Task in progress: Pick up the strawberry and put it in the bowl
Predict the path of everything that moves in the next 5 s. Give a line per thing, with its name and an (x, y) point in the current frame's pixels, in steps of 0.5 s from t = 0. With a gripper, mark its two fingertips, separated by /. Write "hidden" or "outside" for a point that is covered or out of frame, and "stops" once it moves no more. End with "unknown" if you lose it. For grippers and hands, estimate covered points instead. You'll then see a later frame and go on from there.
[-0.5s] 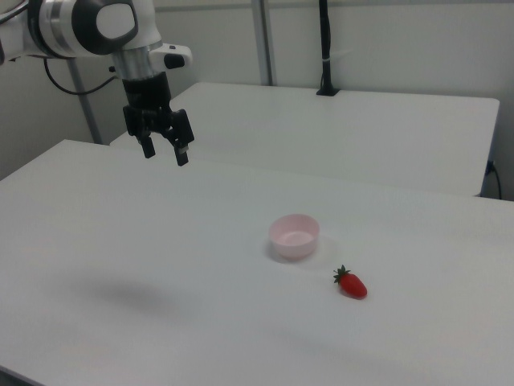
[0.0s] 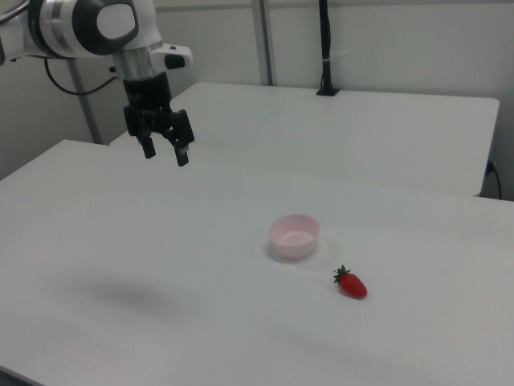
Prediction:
red strawberry: (351, 284) (351, 284) (351, 284) (351, 284) (351, 284) (351, 284) (342, 274) (323, 252) (304, 231) (293, 226) (290, 239)
gripper: (184, 164)/(154, 158) (184, 164)/(154, 158) (226, 172)/(193, 165) (302, 220)/(263, 215) (345, 248)/(302, 251) (364, 266)/(325, 280) (360, 282)/(343, 290) (359, 258)/(341, 264) (317, 221)/(300, 221) (308, 224)/(289, 223) (291, 200)/(256, 198)

